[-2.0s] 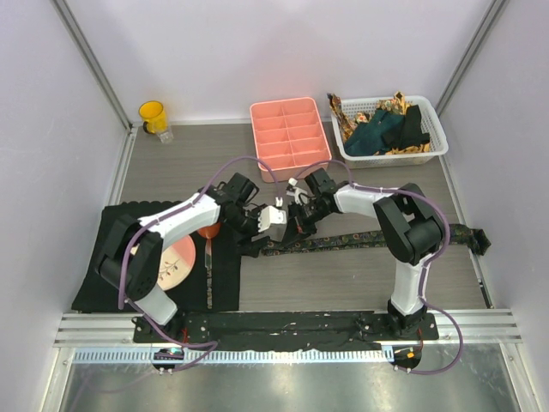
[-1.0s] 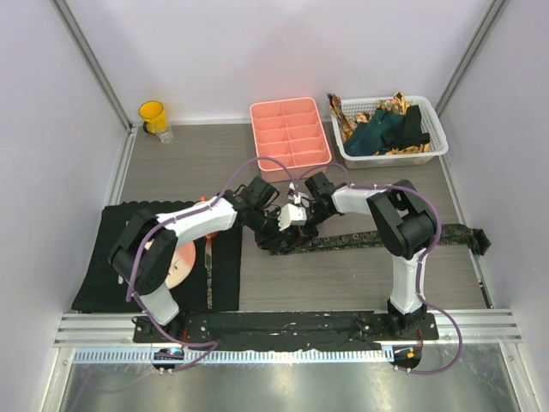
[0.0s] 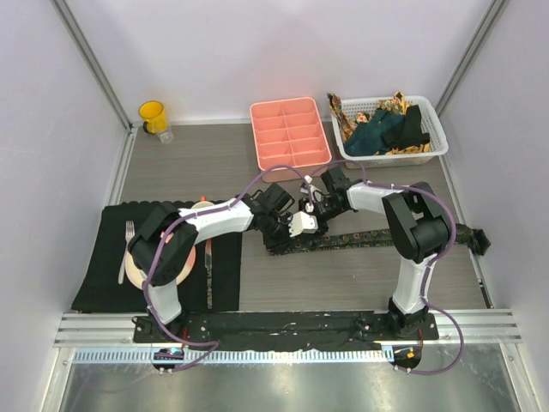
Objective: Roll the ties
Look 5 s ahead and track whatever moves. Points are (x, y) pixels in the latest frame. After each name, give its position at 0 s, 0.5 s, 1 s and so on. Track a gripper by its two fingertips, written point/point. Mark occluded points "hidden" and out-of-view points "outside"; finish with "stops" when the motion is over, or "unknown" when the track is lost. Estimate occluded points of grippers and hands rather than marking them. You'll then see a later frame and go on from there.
robot's left gripper: (283, 244)/(284, 252) (283, 244)/(284, 252) (280, 238)/(283, 257) (281, 237)/(283, 258) (282, 240)/(284, 251) (272, 235)/(275, 251) (284, 237)/(286, 246) stops

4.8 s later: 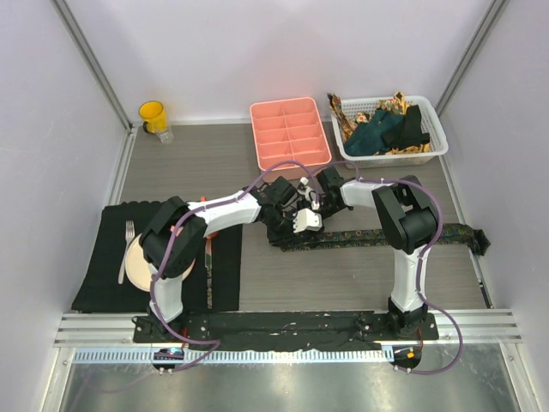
robot's left gripper: (287, 240)/(287, 248) (280, 230)/(283, 250) (290, 233)/(291, 255) (291, 241)/(291, 247) stops
robot's right gripper: (290, 240)/(292, 241) (292, 242)/(292, 242) (293, 243)/(293, 243) (294, 241)/(294, 241) (304, 230)/(310, 233) (337, 230)/(345, 222) (351, 240)/(354, 233) (352, 239)/(355, 233) (316, 225)/(321, 226) (293, 233)/(298, 236) (291, 235)/(295, 238)

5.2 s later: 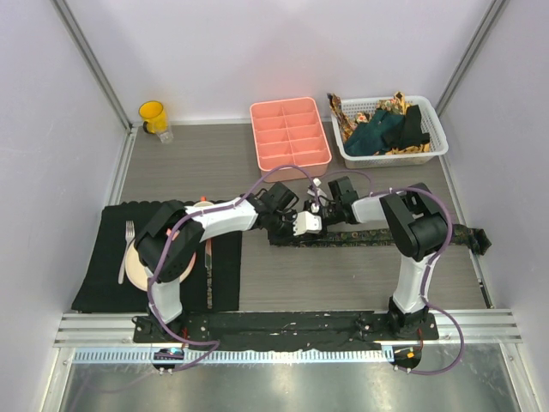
robot's left gripper: (288, 239)/(288, 245) (288, 238)/(288, 246) (276, 234)/(278, 253) (285, 237)/(286, 247) (285, 239)/(286, 246) (278, 232)/(281, 253) (281, 232)/(286, 251) (285, 240)/(286, 246) (285, 239)/(287, 247) (287, 238)/(288, 247) (297, 237)/(299, 246)

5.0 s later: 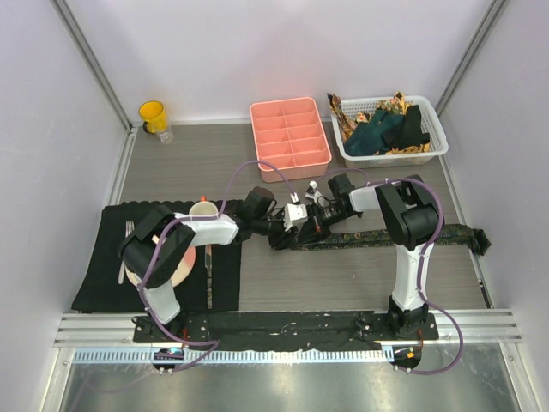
robot's right gripper: (297, 243)/(297, 243) (297, 243)/(298, 243) (297, 243)/(297, 243) (298, 244)/(298, 244) (298, 241)/(300, 242) (304, 235)/(308, 237) (298, 232)/(302, 235) (298, 236)/(302, 239) (298, 238)/(302, 241) (301, 241)/(302, 241) (307, 245)/(307, 245)

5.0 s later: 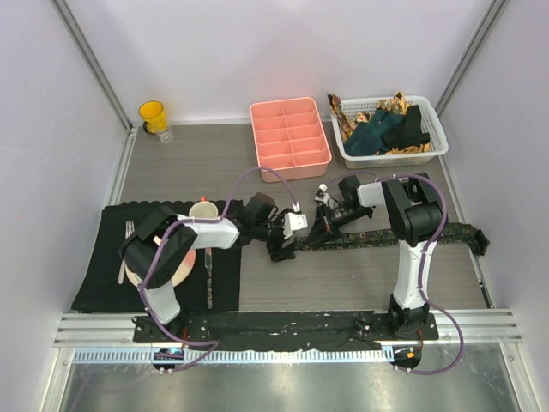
robot's left gripper: (292, 235)/(295, 256) (308, 233)/(309, 254) (306, 238)/(306, 244) (305, 236)/(305, 245) (304, 235)/(304, 246) (293, 230)/(294, 248) (302, 235)/(302, 245) (311, 236)/(312, 245) (314, 236)/(314, 246) (307, 235)/(307, 252) (309, 235)/(310, 247)

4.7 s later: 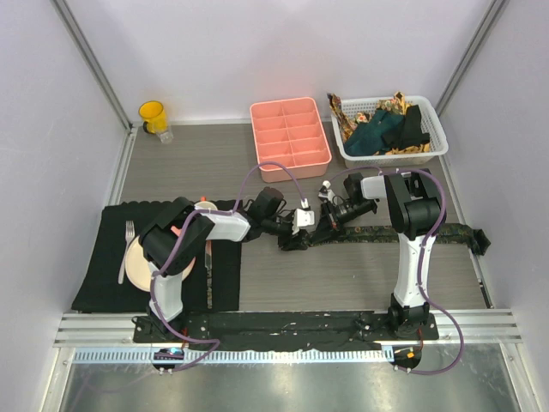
robot's left gripper: (307, 235)/(307, 248) (311, 235)/(312, 246) (307, 237)/(308, 246) (307, 237)/(308, 245) (306, 234)/(307, 249) (306, 228)/(308, 252) (312, 228)/(314, 245) (313, 235)/(314, 243) (302, 229)/(303, 253) (297, 229)/(299, 249) (302, 232)/(304, 245)

